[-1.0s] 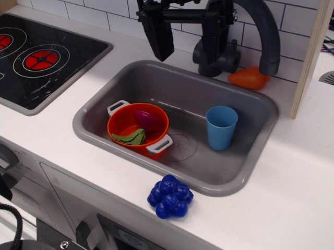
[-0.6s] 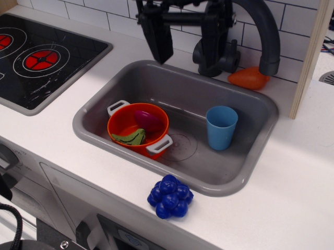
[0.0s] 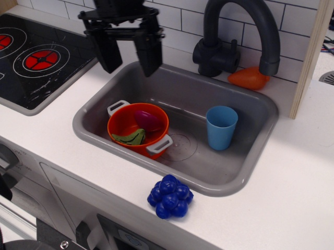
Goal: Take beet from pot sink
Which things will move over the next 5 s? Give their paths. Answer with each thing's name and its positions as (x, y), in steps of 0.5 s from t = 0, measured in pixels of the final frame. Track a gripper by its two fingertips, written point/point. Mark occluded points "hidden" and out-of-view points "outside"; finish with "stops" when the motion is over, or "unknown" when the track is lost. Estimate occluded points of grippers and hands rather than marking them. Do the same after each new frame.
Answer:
purple toy beet with green leaves: (141, 127) (141, 127) (141, 127) (141, 127) (141, 127) (142, 127) (139, 111) (143, 71) (164, 76) (164, 93) (178, 97)
orange pot with gray handles: (139, 131) (139, 131) (139, 131) (139, 131) (139, 131) (141, 131) (146, 133) stops
black robot gripper: (112, 72)/(150, 76) (113, 91)/(147, 99) (114, 103)/(146, 113) (117, 119)/(147, 130) (121, 135)/(148, 143) (128, 139)/(143, 145) (129, 124)/(137, 128) (133, 83)/(143, 82) (154, 83)/(166, 81) (154, 103)/(166, 101) (170, 108)/(181, 106)

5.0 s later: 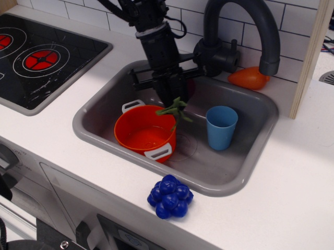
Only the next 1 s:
purple toy beet with green leaves: (178, 97) (190, 112) (193, 151)
black robot gripper: (170, 108)/(181, 106) (182, 124)/(194, 121) (176, 119)/(209, 116)

